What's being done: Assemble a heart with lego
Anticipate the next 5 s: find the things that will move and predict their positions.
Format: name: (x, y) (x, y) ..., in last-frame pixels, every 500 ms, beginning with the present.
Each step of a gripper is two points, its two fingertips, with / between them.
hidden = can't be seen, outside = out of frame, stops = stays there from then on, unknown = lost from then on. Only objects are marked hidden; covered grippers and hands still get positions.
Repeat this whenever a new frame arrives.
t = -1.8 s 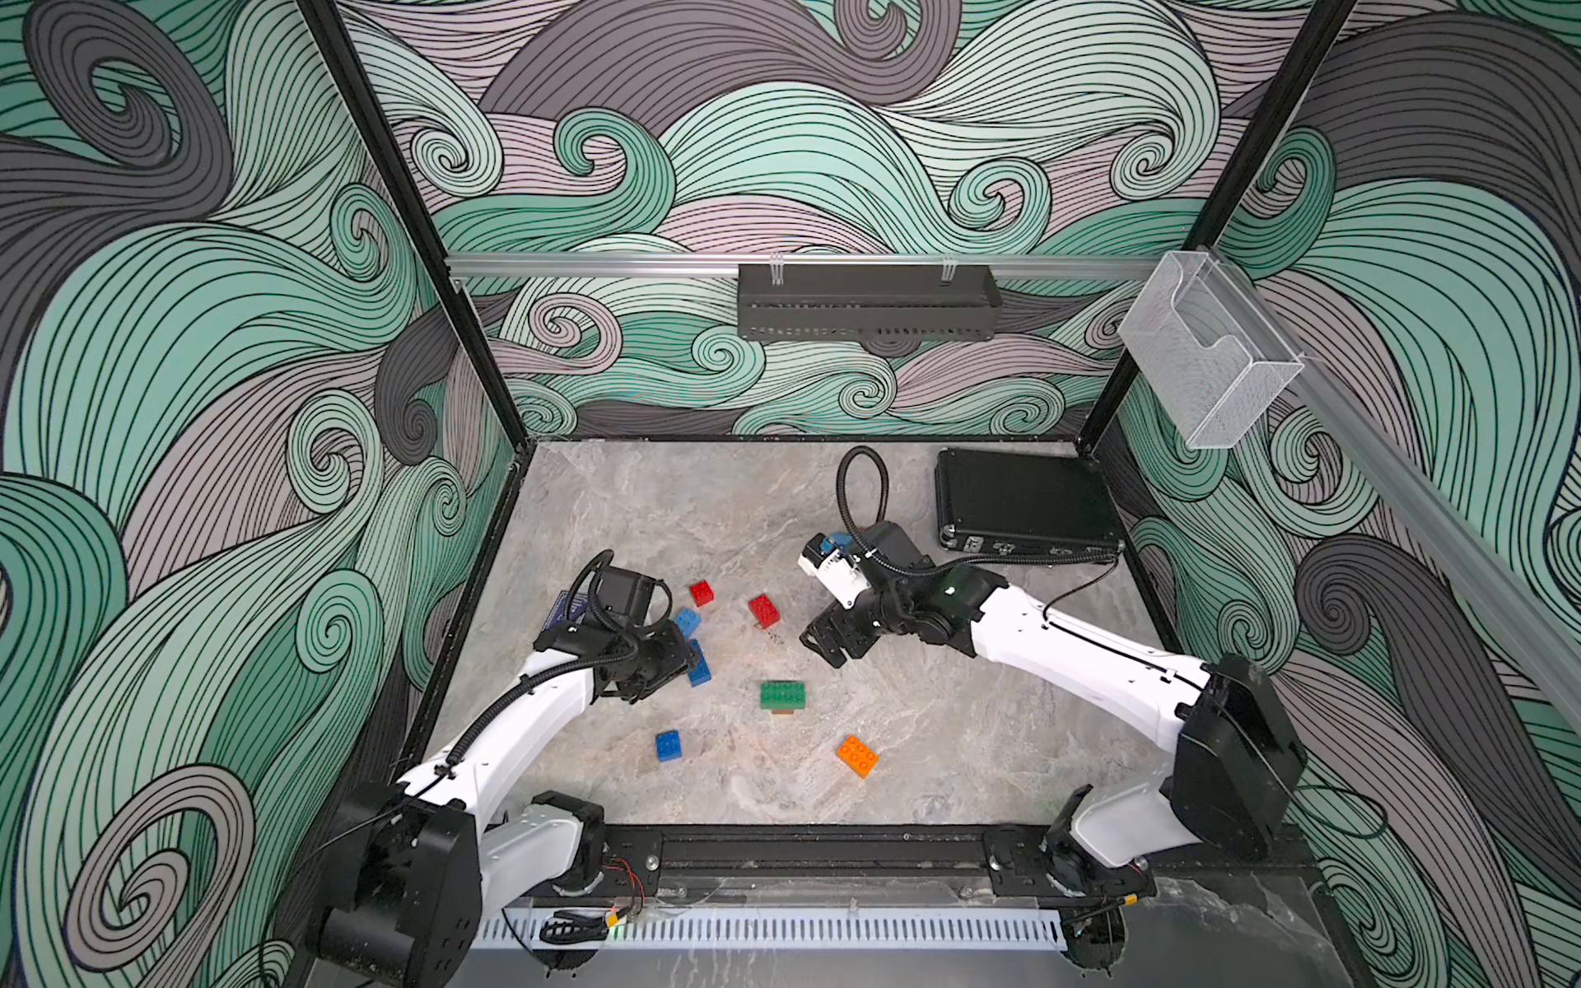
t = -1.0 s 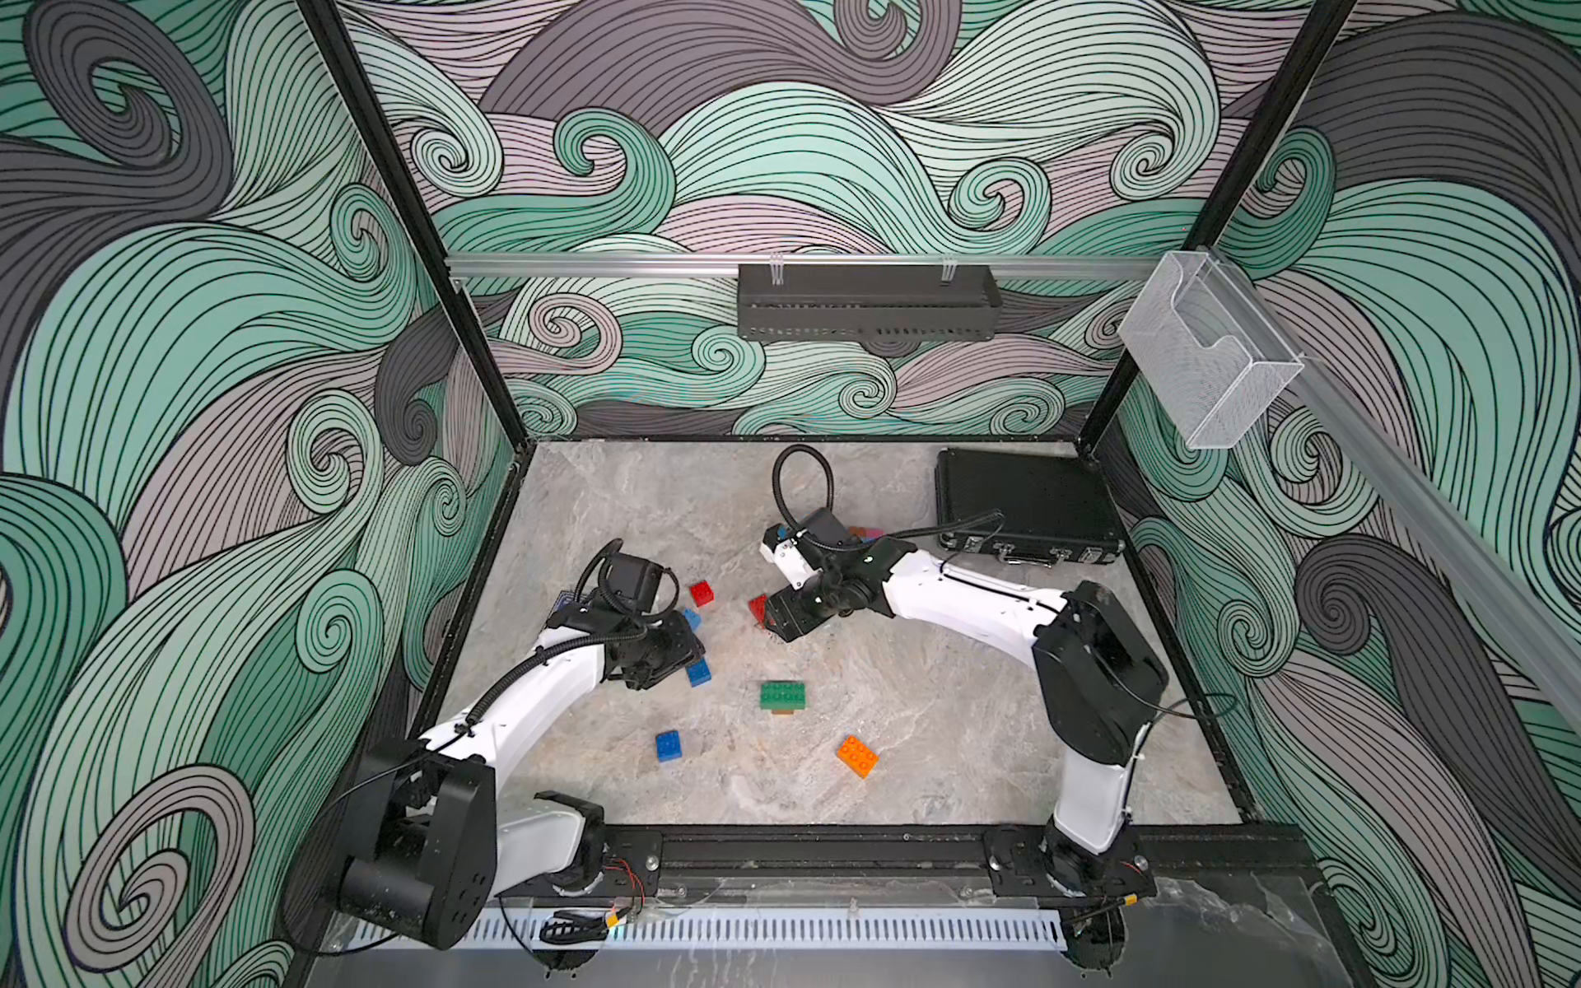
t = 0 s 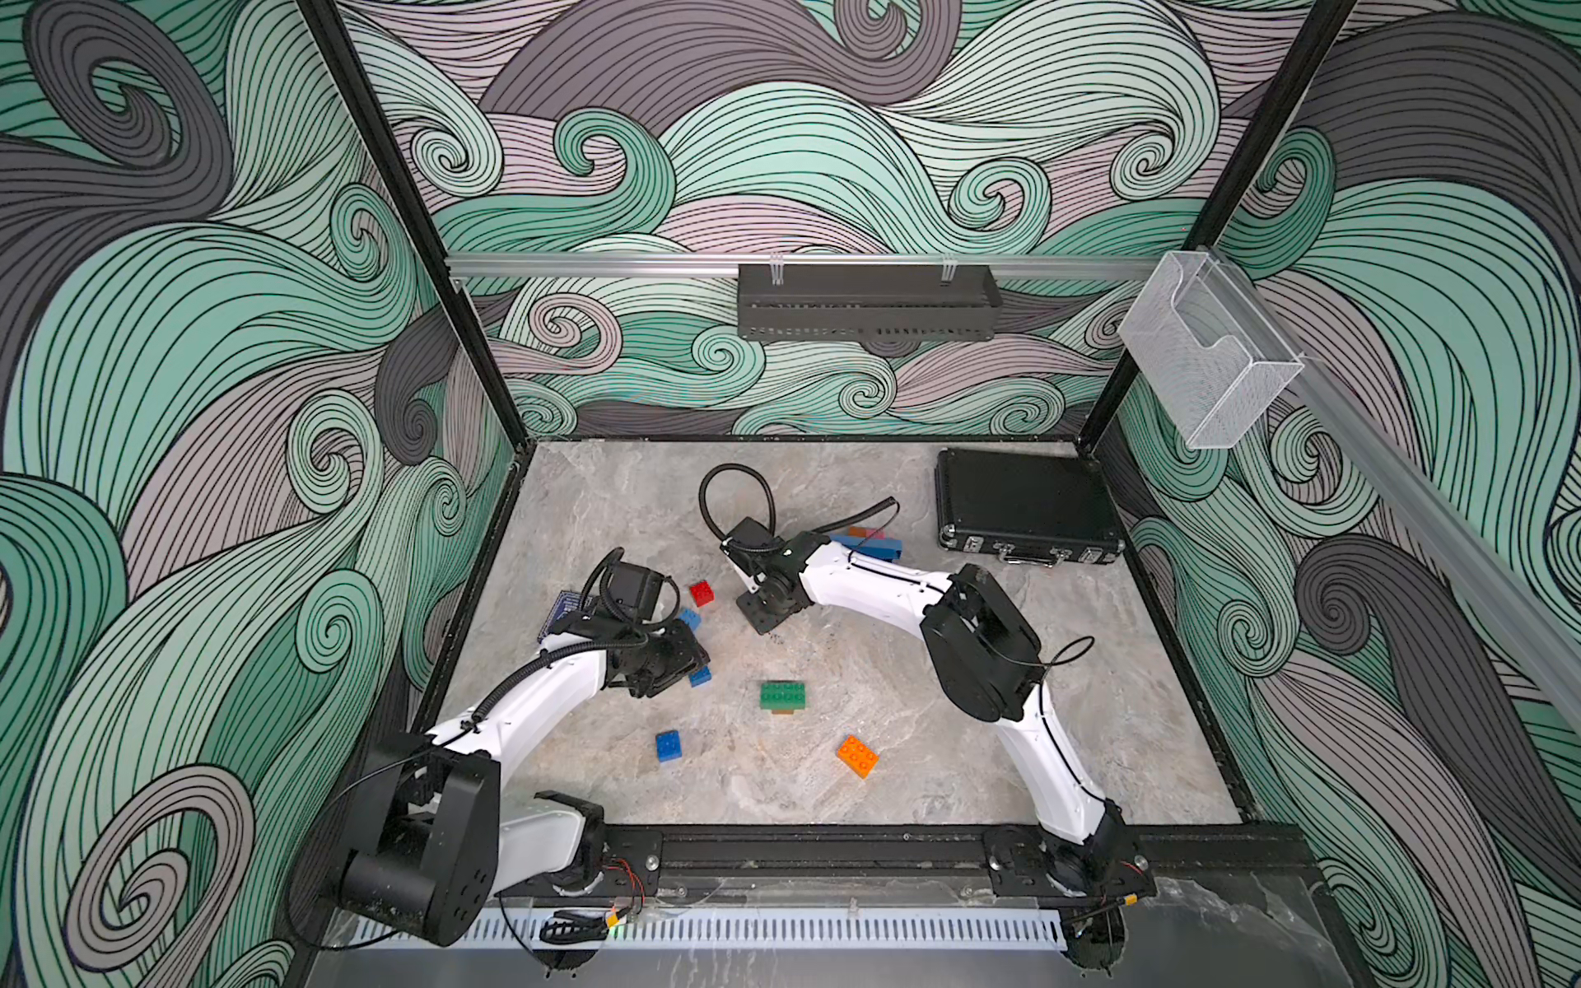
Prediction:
robot's left gripper: (682, 674)/(707, 658) (702, 681)/(726, 666) (719, 694)/(745, 680) (719, 696)/(745, 682) (719, 696)/(745, 682) (719, 695)/(746, 682) (741, 691)/(765, 678) (754, 706)/(772, 697) (756, 704)/(773, 696) (746, 699)/(763, 689) (744, 701)/(760, 691)
robot's right gripper: (760, 615)/(774, 604) (812, 652)/(825, 639) (817, 692)/(828, 677) (824, 711)/(835, 695) (821, 713)/(840, 687) (824, 713)/(838, 694) (822, 697)/(834, 681) (809, 700)/(822, 684) (788, 707)/(801, 691) stops

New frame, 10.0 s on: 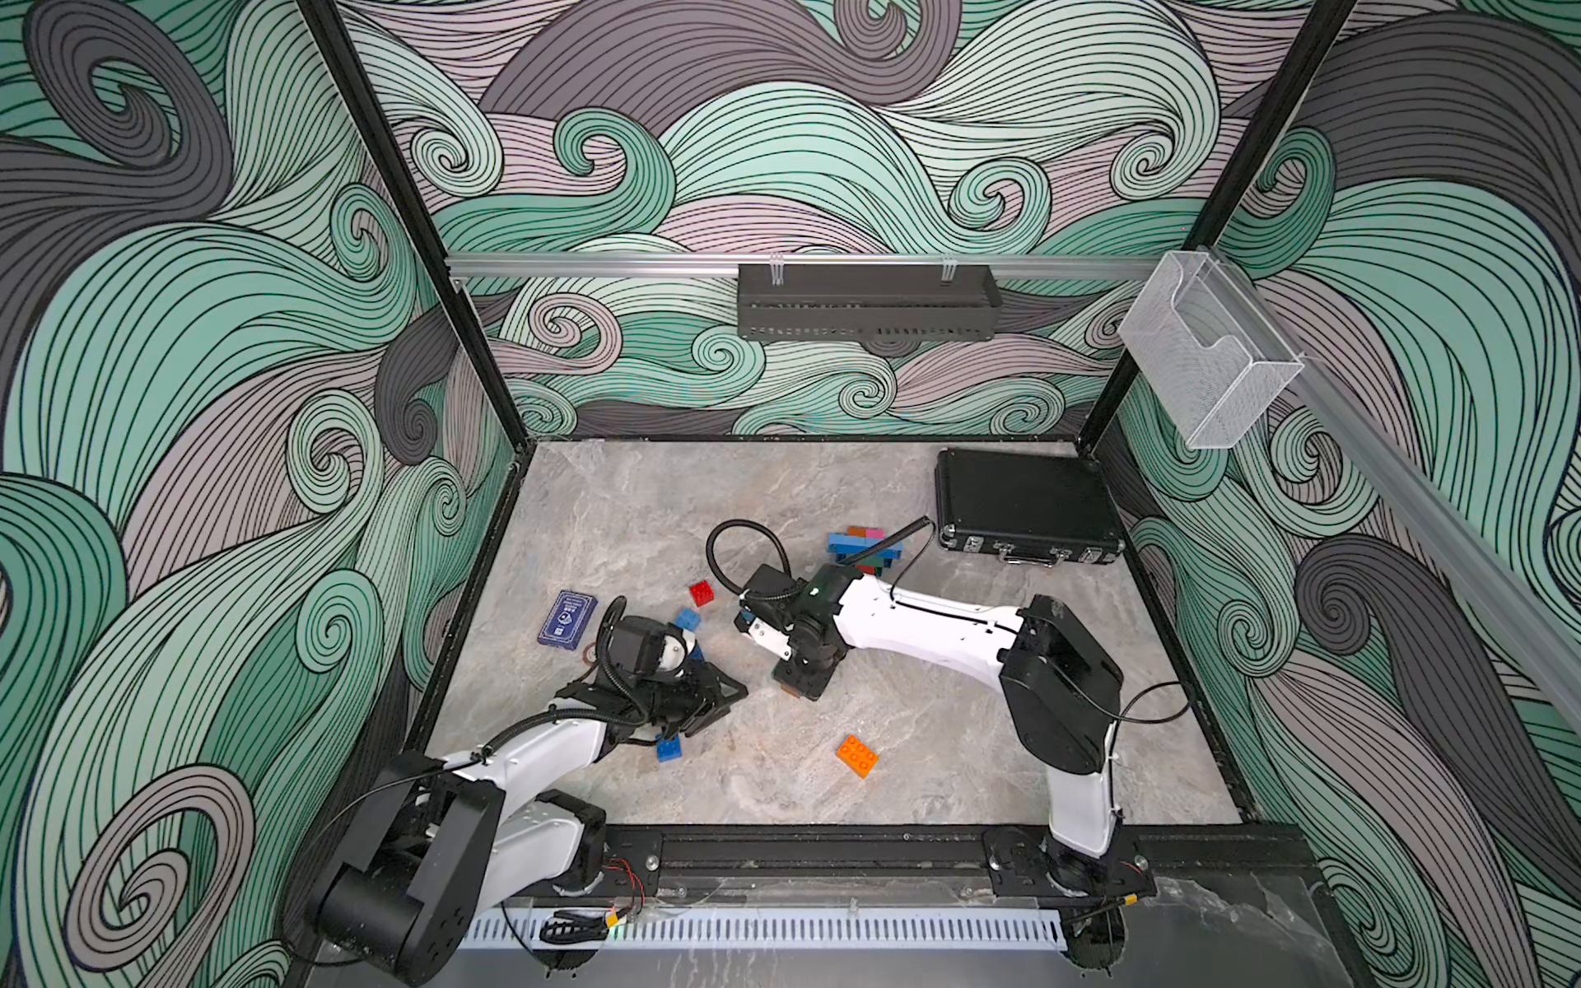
orange lego brick: (855, 753) (855, 753) (855, 753) (855, 753) hidden hidden hidden (825, 721) (790, 669) hidden hidden
robot's right gripper: (803, 685)/(812, 669) (797, 688)/(813, 659) (824, 696)/(845, 666) (845, 755)/(870, 724) (844, 771)/(866, 743) (850, 772)/(869, 749) (855, 770)/(869, 754) (825, 734)/(837, 717) (784, 670)/(794, 653) stops

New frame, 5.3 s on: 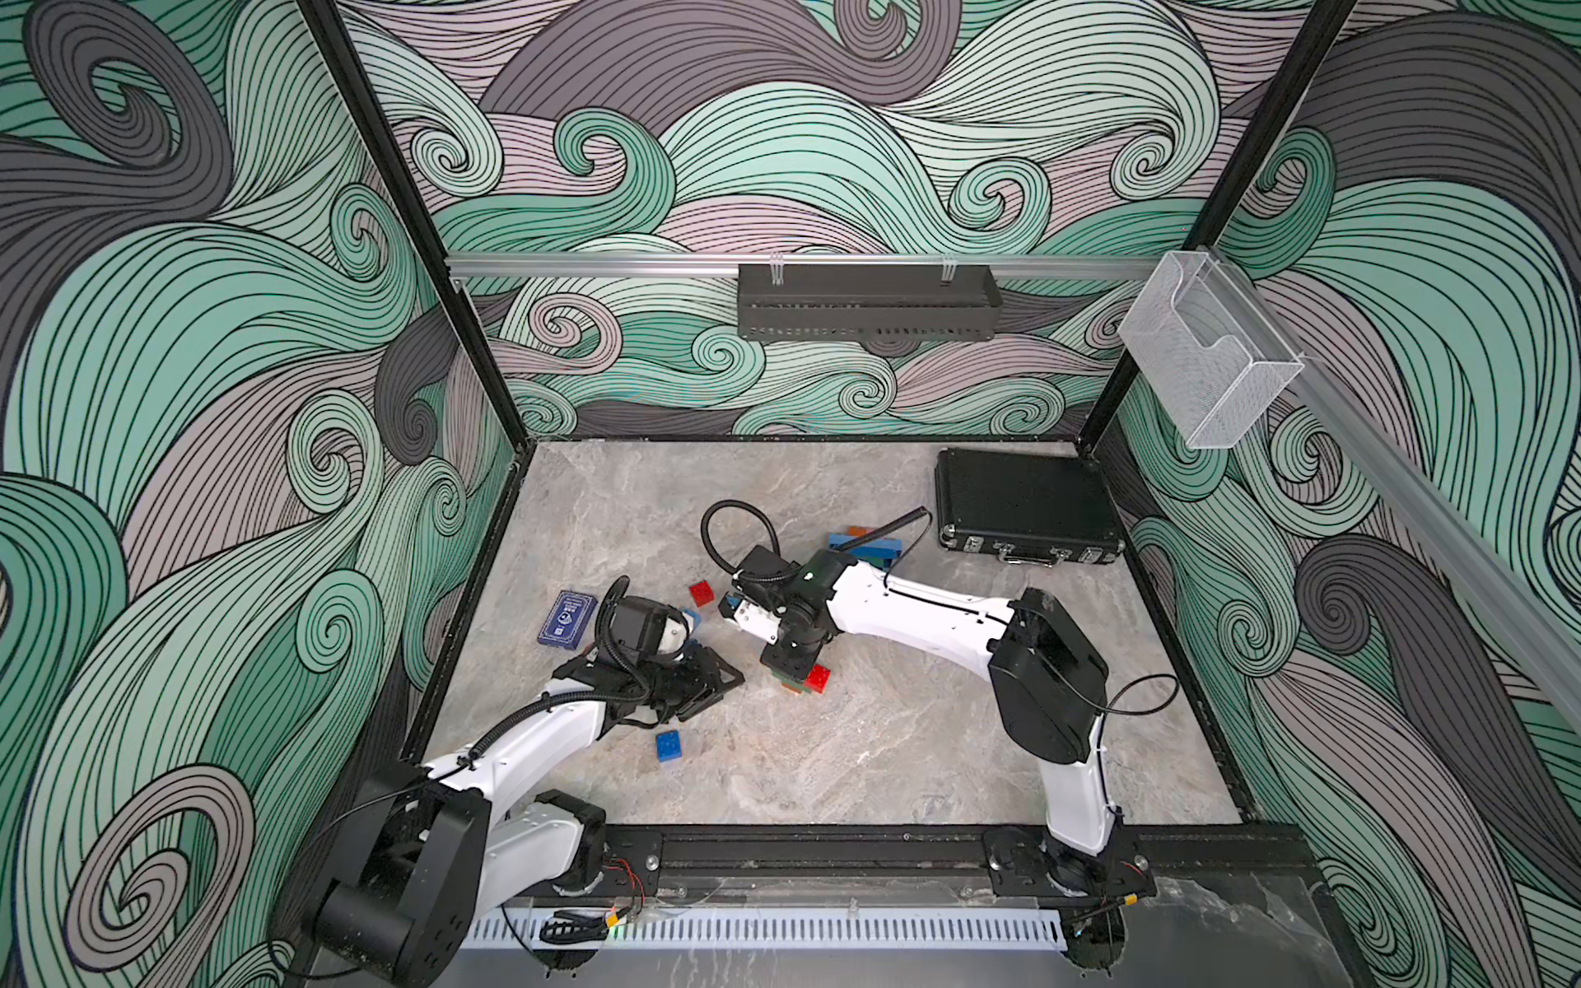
long dark blue lego brick: hidden hidden hidden hidden (694, 662) (694, 662) (694, 662) hidden hidden (751, 593) hidden
robot's left gripper: (723, 693)/(741, 678) (723, 691)/(742, 677) (721, 689)/(739, 674) (701, 688)/(721, 671) (687, 693)/(708, 674) (667, 695)/(691, 674) (637, 682)/(663, 659) (612, 674)/(635, 647) (614, 677)/(637, 650) (638, 675)/(658, 649) (701, 666)/(723, 646)
robot's right gripper: (784, 669)/(792, 653) (790, 669)/(798, 652) (790, 671)/(797, 654) (787, 688)/(793, 670) (783, 697)/(793, 667) (767, 676)/(786, 644) (712, 667)/(744, 637) (679, 670)/(714, 643) (695, 667)/(712, 651) (717, 639)/(730, 626) (822, 635)/(836, 624)

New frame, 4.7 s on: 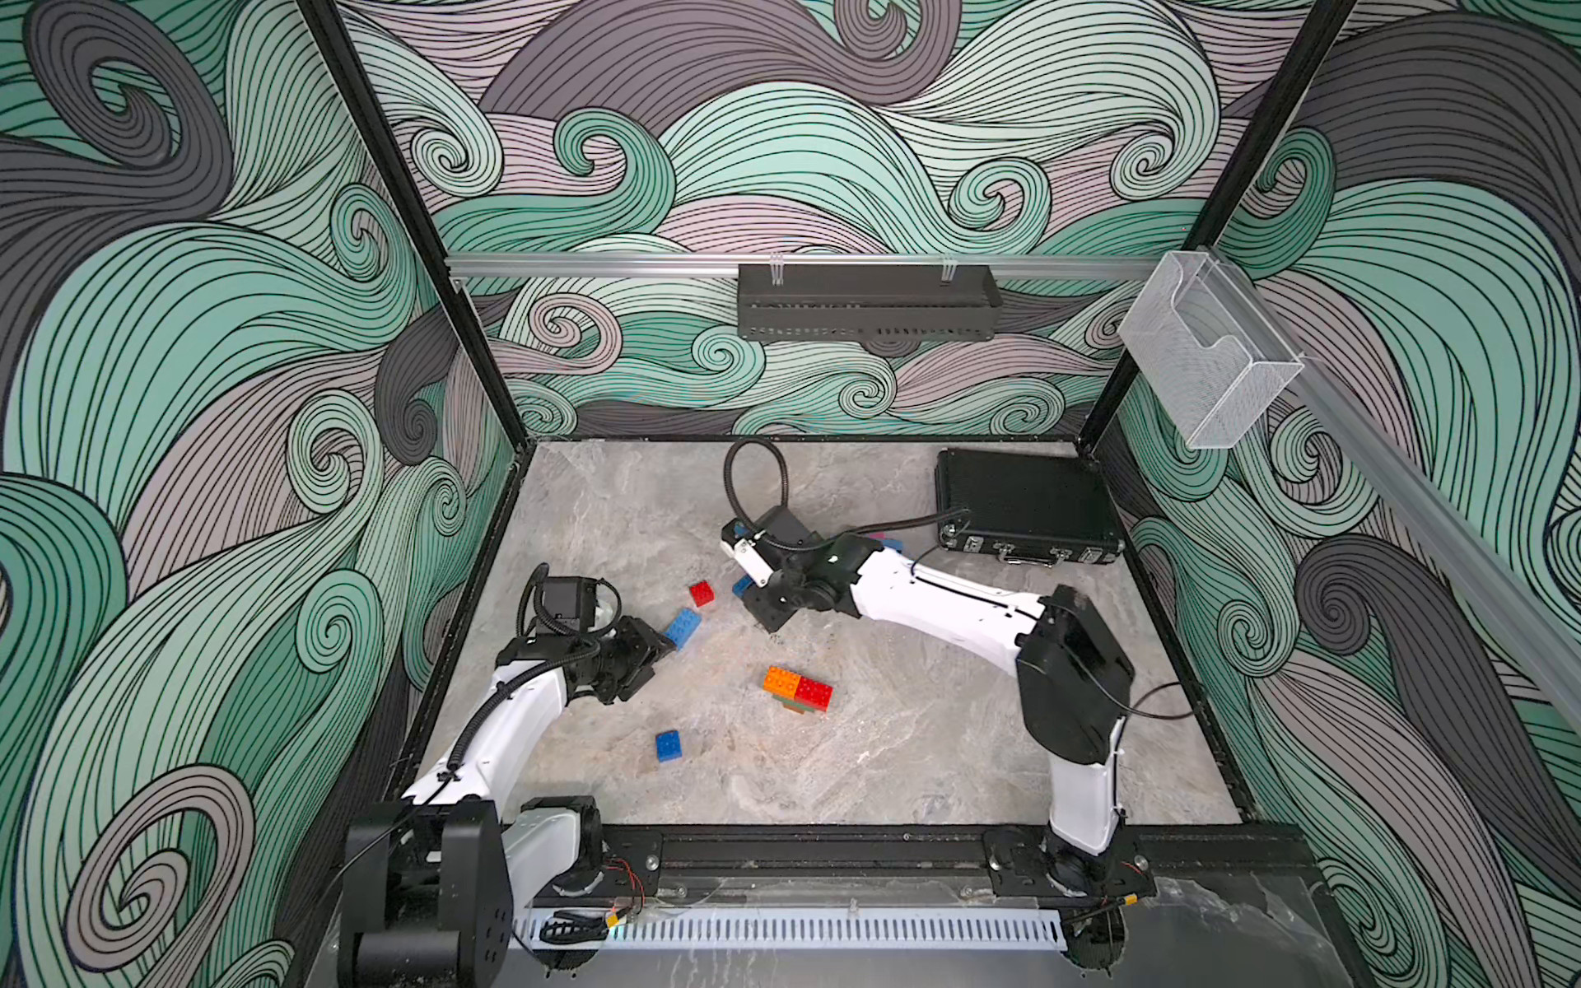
long dark blue lego brick: (751, 593) hidden hidden (889, 701) (889, 701) (887, 692) hidden (833, 687) (827, 697) hidden hidden
robot's left gripper: (655, 670)/(674, 645) (721, 672)/(743, 654) (732, 675)/(755, 658) (735, 672)/(757, 656) (737, 672)/(760, 655) (752, 689)/(775, 673) (764, 697)/(785, 683) stops
robot's right gripper: (749, 606)/(762, 593) (857, 664)/(873, 655) (876, 703)/(900, 691) (869, 692)/(894, 679) (874, 697)/(893, 686) (872, 684)/(887, 672) (848, 689)/(859, 673) (824, 691)/(832, 673) stops

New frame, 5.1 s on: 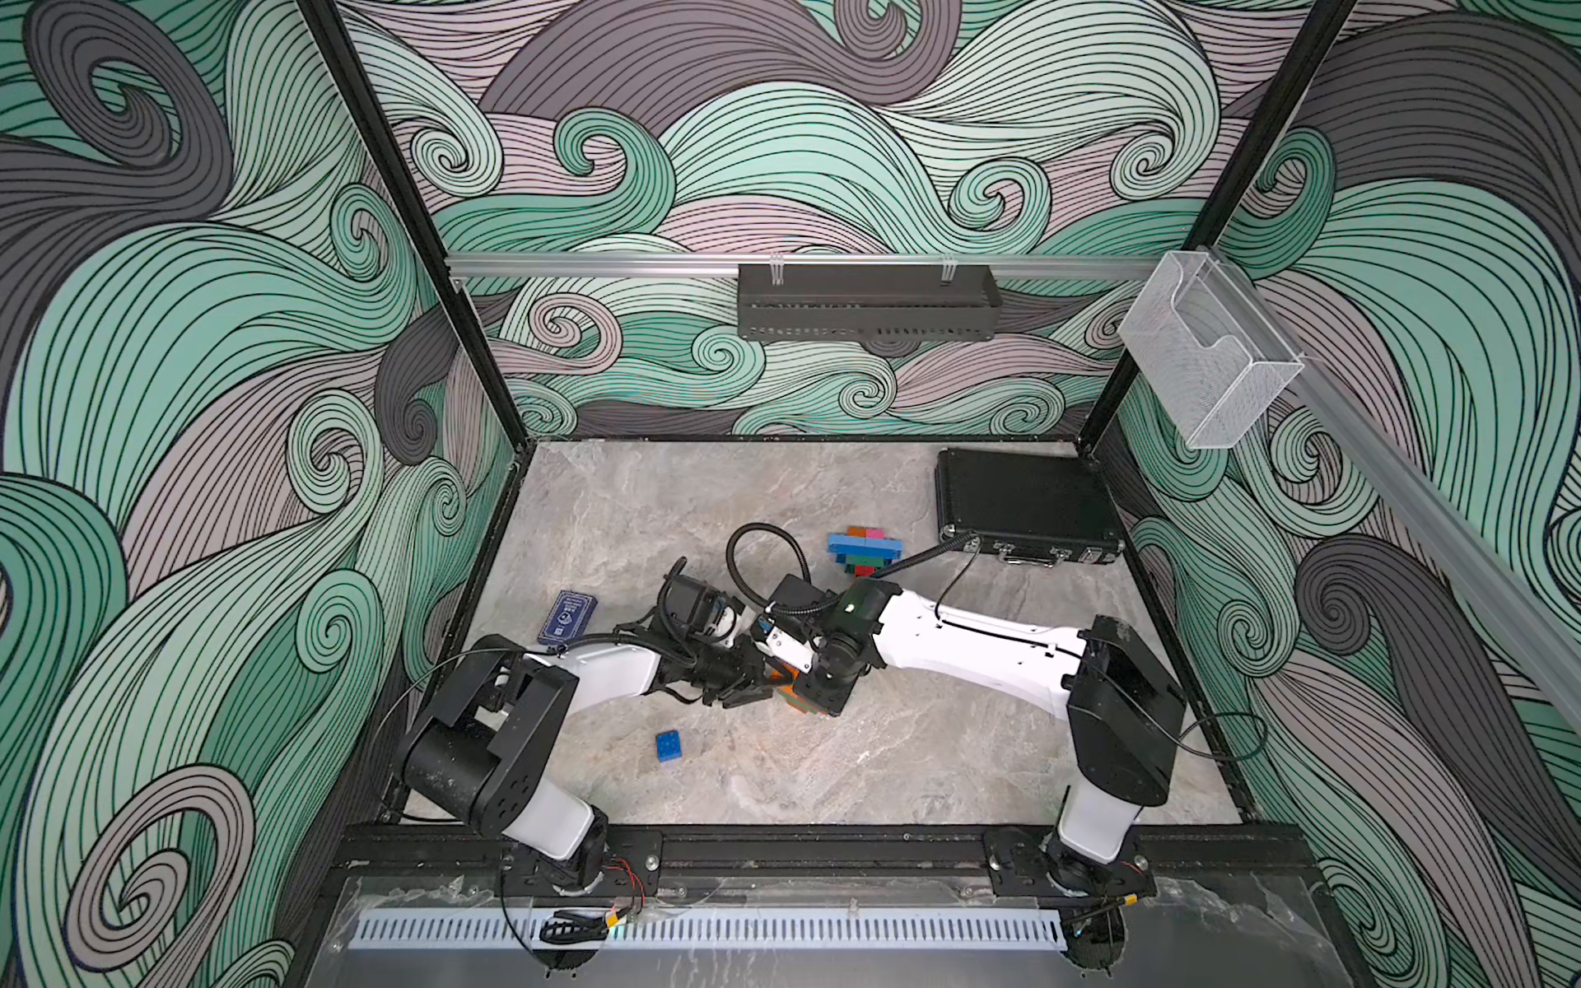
robot's left gripper: (772, 693)/(790, 682) (772, 693)/(790, 682) (765, 695)/(784, 683) (721, 685)/(743, 667) (674, 703)/(701, 678) (663, 675)/(692, 650) (661, 646)/(690, 624) (661, 637)/(692, 622) (651, 623)/(681, 618) (654, 620)/(672, 618) (684, 627)/(702, 621)

